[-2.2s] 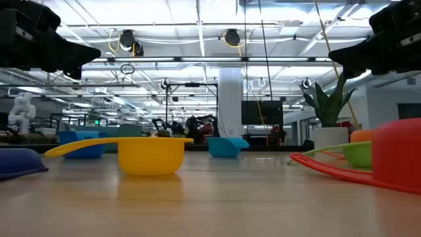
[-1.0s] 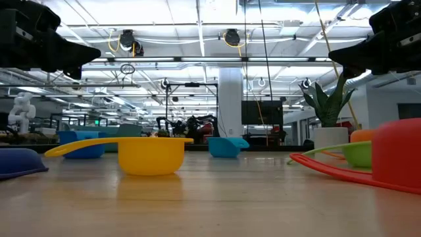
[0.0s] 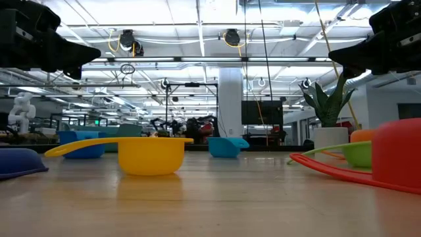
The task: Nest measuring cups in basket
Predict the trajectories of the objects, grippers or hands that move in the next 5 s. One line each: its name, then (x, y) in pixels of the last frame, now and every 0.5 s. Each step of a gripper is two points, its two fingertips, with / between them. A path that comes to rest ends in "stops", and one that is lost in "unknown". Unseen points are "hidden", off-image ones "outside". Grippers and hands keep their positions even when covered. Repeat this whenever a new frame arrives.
robot's left gripper: (100, 54)/(100, 54) (100, 54)/(100, 54) (100, 54)/(100, 54) (100, 54)/(100, 54) (100, 54)/(100, 54) (100, 53)/(100, 53) (100, 53)/(100, 53) (100, 53)/(100, 53) (101, 45)/(101, 45) (101, 40)/(101, 40) (102, 41)/(101, 40)
robot's right gripper: (332, 63)/(332, 63) (332, 63)/(332, 63) (332, 63)/(332, 63) (332, 63)/(332, 63) (331, 58)/(331, 58) (323, 19)/(323, 19) (293, 29)/(293, 32) (291, 81)/(291, 82) (310, 124)/(308, 121) (316, 142)/(313, 137) (323, 151)/(320, 146)

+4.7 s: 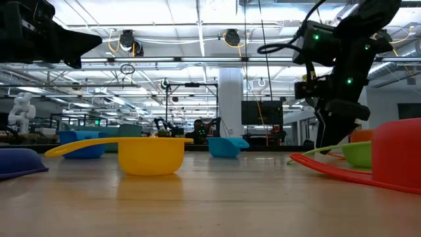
orange measuring cup: (365, 145) (365, 145) (364, 143) (361, 138) (358, 133) (331, 118) (290, 82) (260, 40) (237, 19) (228, 12) (229, 14)
robot's left gripper: (101, 40)/(101, 40) (102, 41)/(101, 40) (101, 39)/(101, 39) (101, 37)/(101, 37) (101, 37)/(101, 37) (102, 37)/(101, 36) (101, 29)/(101, 29) (116, 26)/(112, 20) (168, 27)/(163, 19) (199, 10)/(200, 7) (214, 13)/(218, 13)
robot's right gripper: (324, 150)/(320, 145) (322, 153)/(319, 148) (329, 160)/(327, 157) (323, 151)/(322, 150) (314, 135)/(313, 135) (281, 100)/(282, 103) (253, 43)/(253, 49) outside outside outside outside

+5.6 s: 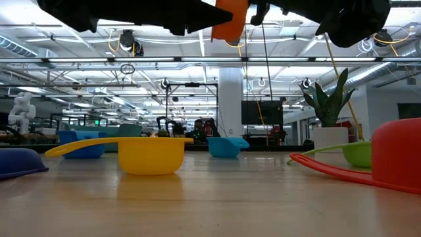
orange measuring cup: (230, 16) (208, 28) (195, 37) (192, 92) (186, 129) (181, 142) stops
robot's left gripper: (229, 15)/(231, 16) (205, 32)/(205, 32) (189, 42)/(189, 42) (184, 98)/(184, 98) (166, 144)/(165, 144) (170, 141)/(163, 144) (162, 129)/(155, 133) (115, 111)/(106, 113) (68, 123)/(58, 126) (74, 123)/(56, 128) (79, 127)/(58, 135)
robot's right gripper: outside outside (262, 38)/(260, 51) (282, 64)/(278, 72) (279, 63)/(276, 70) (277, 65)/(275, 70) (275, 63)/(274, 68) (275, 62)/(273, 67) (275, 62)/(273, 67) (277, 60)/(274, 67) (279, 58)/(275, 65)

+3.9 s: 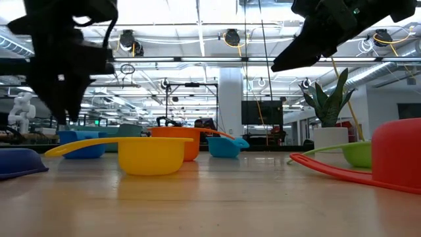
blue measuring cup: (82, 144) (82, 144) (82, 144) (84, 141) (95, 124) (107, 108) (144, 77) (148, 73) (140, 80) (142, 79) (149, 76)
robot's left gripper: (72, 122)/(62, 124) (71, 123)/(58, 127) (80, 125)/(57, 133) (71, 135)/(55, 141) (63, 141)/(62, 141) (94, 109)/(93, 109) (148, 72)/(148, 72) (134, 74)/(133, 74) (125, 81)/(125, 80) (131, 73)/(131, 73) (139, 68)/(138, 66)
robot's right gripper: (275, 62)/(273, 67) (276, 61)/(274, 67) (280, 58)/(275, 66) (281, 56)/(276, 64) (278, 52)/(274, 61) (250, 43)/(245, 47) (222, 23)/(218, 14) (189, 30)/(190, 9) (179, 48)/(177, 24) (175, 45)/(174, 31) (174, 47)/(174, 42)

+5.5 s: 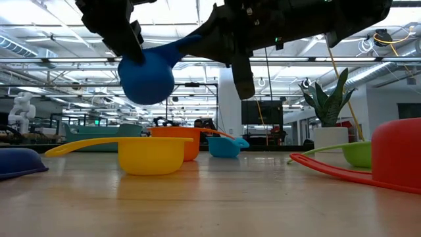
blue measuring cup: (150, 74) (163, 91) (170, 100) (174, 103) (174, 112) (173, 117) (173, 122) (177, 136) (178, 139) stops
robot's left gripper: (145, 65)/(142, 60) (144, 45)/(141, 35) (145, 41)/(142, 31) (142, 39)/(140, 28) (136, 31)/(131, 18) stops
robot's right gripper: (180, 53)/(180, 53) (191, 69)/(191, 69) (201, 73)/(201, 73) (200, 87)/(200, 87) (199, 93)/(199, 91) (203, 105)/(202, 99) (203, 114)/(202, 105) (202, 116)/(202, 110) (201, 113)/(201, 110) (209, 127)/(212, 125) (214, 136)/(214, 134)

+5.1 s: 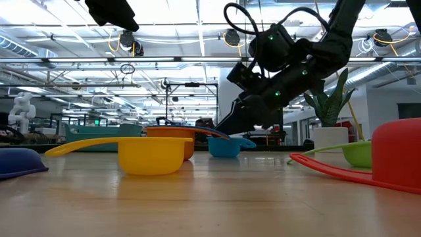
robot's left gripper: (138, 29)/(134, 17) (138, 29)/(133, 18) (149, 25)/(145, 14) (163, 29)/(162, 21) (164, 30)/(163, 22) (164, 30)/(163, 22) (164, 31)/(164, 22) (164, 31)/(164, 22) (164, 29)/(163, 19) (163, 19)/(161, 7) (161, 16)/(158, 3)
robot's right gripper: (214, 136)/(214, 134) (214, 129)/(214, 129) (234, 100)/(234, 104) (229, 110)/(233, 113) (217, 133)/(223, 135) (220, 145)/(223, 143) (219, 142)/(221, 141) (219, 142)/(221, 141) (222, 127)/(224, 127) (248, 92)/(247, 97) (267, 46)/(265, 64)

